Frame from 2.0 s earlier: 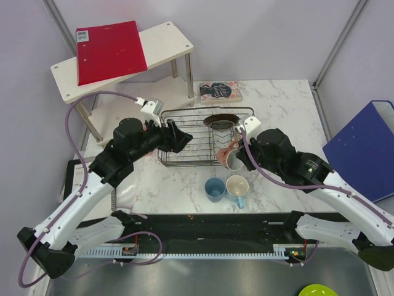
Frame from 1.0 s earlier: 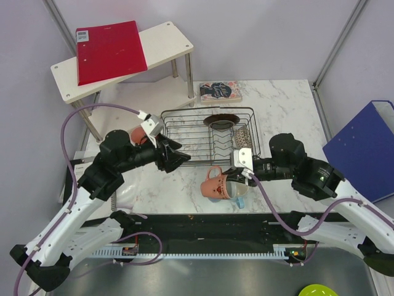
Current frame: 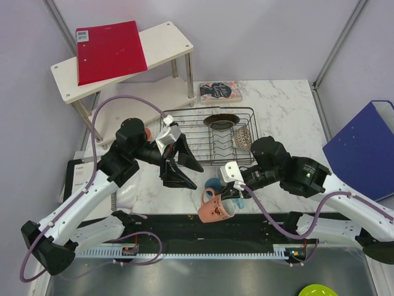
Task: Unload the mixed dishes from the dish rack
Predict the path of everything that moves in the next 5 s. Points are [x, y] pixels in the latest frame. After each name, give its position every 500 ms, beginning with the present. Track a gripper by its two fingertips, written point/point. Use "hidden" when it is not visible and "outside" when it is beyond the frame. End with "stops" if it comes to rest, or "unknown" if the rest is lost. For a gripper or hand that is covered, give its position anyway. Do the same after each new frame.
pink patterned mug: [215, 208] [210, 208] [211, 207] [212, 205] [213, 205] [211, 208] [211, 208] [210, 202] [208, 190] [171, 154] [145, 149]
robot's left gripper: [203, 171]/[197, 187] [206, 181]/[200, 192] [205, 189]/[202, 199] [204, 186]/[203, 198] [204, 189]/[203, 200] [204, 192]/[203, 201] [203, 198]/[203, 198] [202, 194]/[202, 195] [199, 186]/[199, 186] [161, 157]/[162, 157] [135, 155]/[135, 155]
robot's right gripper: [215, 197]/[215, 197] [209, 195]/[209, 195] [209, 196]/[209, 195] [210, 192]/[210, 192] [212, 194]/[212, 194] [209, 196]/[209, 196] [208, 197]/[208, 197] [207, 199]/[201, 177] [218, 169]/[224, 138] [229, 144]/[251, 123] [218, 154]/[239, 136]

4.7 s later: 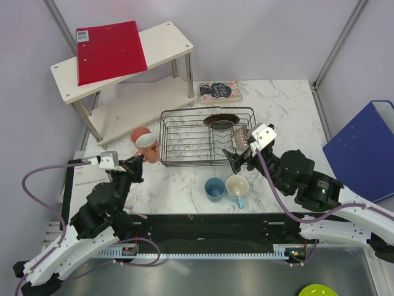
pink patterned mug: [148, 148] [142, 150] [141, 154] [146, 160] [149, 163] [147, 158] [152, 148] [165, 146] [174, 146] stops
robot's left gripper: [141, 154]/[142, 154] [133, 153]/[134, 153] [136, 159]/[136, 159] [143, 166]/[143, 166] [145, 169]/[145, 169] [143, 164]/[143, 164] [141, 151]/[141, 151] [164, 156]/[165, 156] [164, 151]/[164, 151] stops
robot's right gripper: [223, 149]/[245, 130] [216, 159]/[236, 142] [217, 163]/[236, 146] [216, 166]/[235, 149] [214, 170]/[231, 153] [207, 171]/[225, 158] [191, 156]/[209, 143] [191, 128]/[199, 125] [193, 139]/[202, 135] [185, 139]/[194, 135] [182, 142]/[188, 139]

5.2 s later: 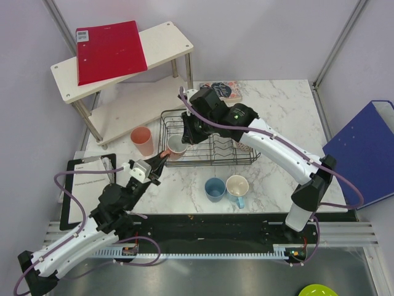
pink patterned mug: [177, 147] [180, 144] [186, 133] [195, 140] [179, 159] [157, 167] [147, 165] stops
robot's left gripper: [167, 152]/[167, 153] [157, 143]/[171, 150] [147, 138]/[170, 143] [144, 135]/[168, 138] [131, 132]/[156, 130] [90, 159]/[110, 144] [89, 173]/[104, 155] [91, 176]/[106, 158] [95, 177]/[112, 161] [98, 178]/[115, 162] [98, 178]/[115, 162]
robot's right gripper: [184, 141]/[185, 141] [190, 138]/[190, 138] [197, 127]/[197, 127] [210, 130]/[210, 130] [187, 152]/[187, 152] [161, 159]/[161, 159] [155, 156]/[155, 156] [153, 158]/[153, 158] [151, 156]/[151, 156] [148, 158]/[151, 154] [145, 159]/[153, 149]

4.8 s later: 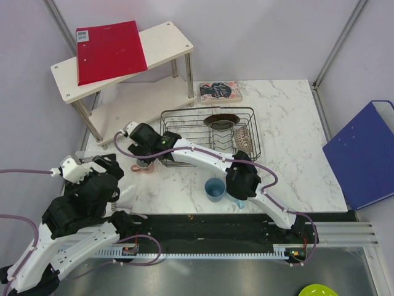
robot's left gripper: [98, 178]/[115, 162] [99, 177]/[116, 161] [137, 156]/[159, 150] [172, 152]/[192, 153] [175, 156]/[194, 158] [176, 157]/[194, 159] [177, 159]/[195, 161] [175, 155]/[192, 154] [174, 150]/[189, 148] [172, 147]/[191, 150] [156, 139]/[173, 139]
robot's right gripper: [145, 159]/[153, 150] [147, 143]/[159, 131] [219, 117]/[238, 112] [247, 130]/[257, 129] [239, 134]/[249, 133] [240, 134]/[246, 134] [238, 135]/[241, 135] [238, 137]/[238, 137] stops

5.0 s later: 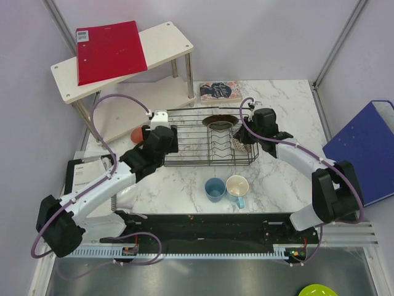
brown patterned bowl: [241, 139] [241, 139] [241, 140] [243, 142] [244, 142] [245, 141] [246, 142] [247, 144] [245, 142] [244, 140] [243, 139]
robot's left gripper: [156, 139]/[173, 139] [152, 143]/[166, 141] [157, 145]/[158, 145] [159, 146]/[159, 146] stops
robot's right gripper: [237, 136]/[237, 136] [237, 137]/[237, 137] [236, 136]/[236, 136] [238, 138]/[238, 138] [242, 140]/[242, 140] [240, 138]/[240, 138] [241, 143]/[247, 143] [246, 143]/[246, 143] [243, 141]/[243, 141] [242, 137]/[242, 137] [243, 135]/[243, 135]

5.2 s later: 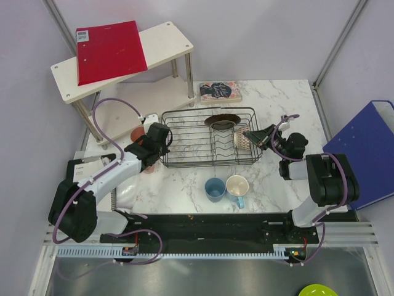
brown patterned bowl: [243, 138] [243, 136] [245, 136] [253, 126] hidden [220, 152] [222, 170] [226, 174] [224, 175] stops
robot's left gripper: [161, 147]/[161, 147] [161, 147]/[161, 147] [163, 147]/[163, 147] [152, 140]/[172, 134] [156, 129]/[176, 123] [158, 128]/[179, 126] [164, 129]/[184, 132] [183, 127]/[201, 142] [188, 134]/[202, 152] [197, 157]/[207, 175] [201, 159]/[210, 173]
robot's right gripper: [243, 134]/[243, 134] [244, 131]/[244, 131] [244, 133]/[244, 133] [247, 124]/[247, 124] [232, 126]/[232, 126] [209, 165]/[209, 165] [218, 185]/[218, 185] [223, 191]/[223, 191] [225, 192]/[225, 192] [222, 193]/[222, 193] [220, 194]/[220, 194]

